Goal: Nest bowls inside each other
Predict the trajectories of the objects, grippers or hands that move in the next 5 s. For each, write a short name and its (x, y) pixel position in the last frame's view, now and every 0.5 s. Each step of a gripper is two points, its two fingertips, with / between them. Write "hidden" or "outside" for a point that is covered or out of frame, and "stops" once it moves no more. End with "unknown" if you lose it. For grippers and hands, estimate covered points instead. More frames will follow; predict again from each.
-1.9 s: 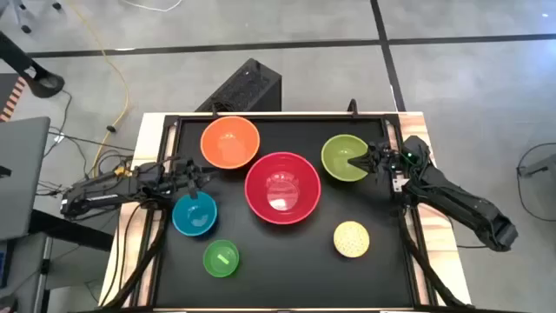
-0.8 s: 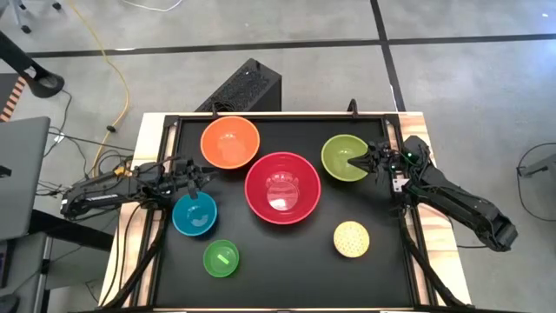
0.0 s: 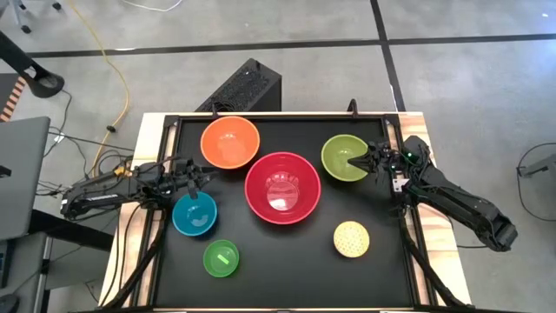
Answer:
orange bowl: (230, 142) (230, 142) (230, 142) (230, 142) (230, 142) (230, 142) (231, 142) (235, 152) (252, 127) (267, 126) (282, 161)
robot's left gripper: (216, 169)/(217, 173) (216, 168)/(216, 172) (217, 173)/(216, 173) (205, 150)/(206, 152) (202, 135)/(204, 136) (201, 135)/(207, 138) (200, 138)/(207, 141) (201, 143)/(208, 145) (202, 145)/(208, 149) (202, 145)/(208, 149) (214, 138)/(220, 142)
robot's right gripper: (346, 160)/(346, 160) (346, 160)/(346, 160) (346, 154)/(346, 153) (350, 132)/(350, 132) (290, 125)/(291, 124) (253, 127)/(260, 122) (252, 138)/(260, 132) (254, 137)/(255, 137) (256, 102)/(257, 102) (304, 109)/(305, 108) (307, 153)/(308, 152)

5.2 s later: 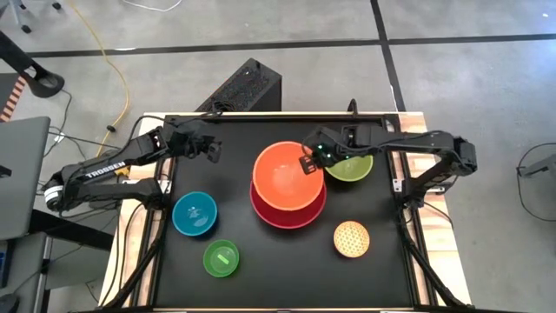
orange bowl: (288, 176) (288, 185) (285, 194) stops
lime green bowl: (347, 158) (347, 158) (347, 158) (347, 158) (347, 158) (347, 158) (347, 158) (343, 156) (336, 139) (304, 159) (286, 184)
robot's right gripper: (311, 162)/(312, 162) (310, 172)/(311, 172) (306, 180)/(307, 180) (304, 181)/(309, 179) (314, 173)/(321, 169) (353, 144)/(361, 141) (361, 151)/(373, 148) (362, 152)/(367, 151) (358, 132)/(358, 132) (326, 147)/(326, 147) (301, 179)/(302, 179)

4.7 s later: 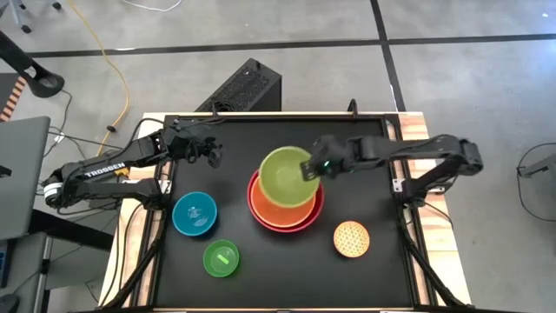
lime green bowl: (289, 177) (284, 190) (281, 195) stops
blue bowl: (195, 214) (195, 214) (195, 214) (195, 214) (195, 214) (195, 214) (195, 214) (195, 214) (198, 215) (213, 198) (238, 167)
robot's left gripper: (218, 138)/(223, 143) (219, 141)/(224, 146) (219, 141)/(224, 147) (219, 141)/(224, 146) (219, 141)/(225, 146) (222, 163)/(225, 169) (210, 182)/(209, 190) (210, 191)/(208, 199) (208, 195)/(208, 201) (212, 187)/(212, 187) (232, 140)/(232, 141)
robot's right gripper: (310, 167)/(311, 167) (300, 181)/(301, 181) (300, 183)/(302, 183) (298, 185)/(306, 181) (293, 179)/(301, 174) (269, 194)/(275, 188) (250, 208)/(254, 201) (261, 215)/(263, 206) (277, 217)/(279, 208) (294, 197)/(296, 186) (287, 169)/(293, 160)

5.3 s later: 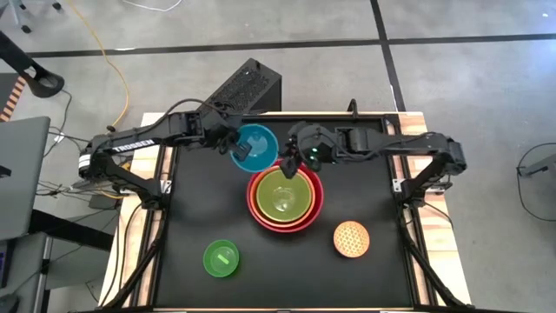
blue bowl: (255, 148) (262, 154) (270, 154) (285, 174) (283, 188) (281, 196) stops
robot's left gripper: (240, 134)/(241, 134) (251, 139)/(251, 140) (252, 142)/(254, 145) (226, 123)/(232, 130) (226, 129)/(230, 134) (230, 146)/(233, 150) stops
robot's right gripper: (279, 151)/(286, 144) (275, 155)/(282, 147) (285, 147)/(285, 147) (303, 162)/(304, 162) (293, 177)/(293, 177) (291, 183)/(291, 182) (291, 182)/(291, 182) (293, 181)/(293, 180) (293, 184)/(293, 183) (291, 185)/(295, 182) (297, 179)/(301, 174)

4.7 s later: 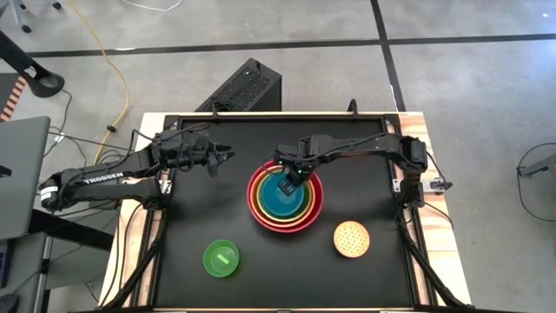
small yellow patterned bowl: (352, 239) (352, 239) (352, 239) (352, 239) (352, 239) (352, 239) (352, 238) (328, 217) (295, 195) (281, 193) (282, 194)
robot's left gripper: (231, 147)/(233, 151) (231, 149)/(233, 153) (225, 184)/(225, 189) (227, 197)/(226, 202) (228, 201)/(230, 204) (228, 201)/(231, 204) (228, 203)/(229, 208) (228, 204)/(229, 210) (227, 203)/(228, 209) (224, 205)/(225, 211) (223, 206)/(224, 212)
robot's right gripper: (293, 184)/(297, 180) (298, 178)/(303, 174) (316, 217)/(319, 210) (338, 239)/(342, 232) (356, 222)/(361, 217) (354, 231)/(362, 221) (357, 230)/(358, 229) (346, 211)/(347, 211) (296, 184)/(296, 184) (289, 187)/(289, 187) (291, 187)/(292, 185)

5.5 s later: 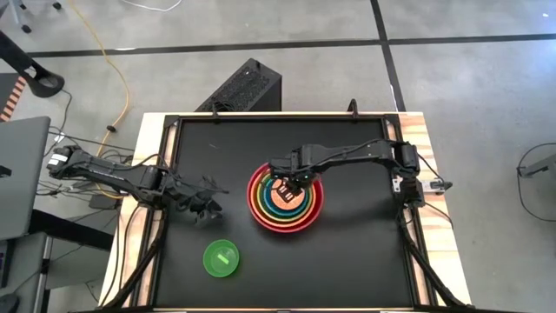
small green bowl: (222, 258) (222, 258) (222, 258) (219, 260) (228, 231) (236, 203) (240, 196) (244, 192) (262, 190) (276, 193) (276, 192)
robot's left gripper: (222, 211)/(222, 217) (214, 231)/(213, 238) (222, 240)/(221, 247) (223, 245)/(223, 250) (227, 225)/(227, 225) (235, 185)/(235, 185) (234, 181)/(234, 182) (238, 179)/(238, 179) (243, 177)/(243, 177) (234, 168)/(237, 175) (205, 162)/(206, 166)
robot's right gripper: (296, 189)/(304, 183) (286, 190)/(294, 182) (284, 208)/(291, 199) (285, 218)/(293, 208) (266, 219)/(274, 210) (255, 198)/(264, 190) (255, 193)/(264, 186) (257, 186)/(267, 179) (269, 178)/(269, 178) (289, 179)/(289, 179) (292, 176)/(292, 176)

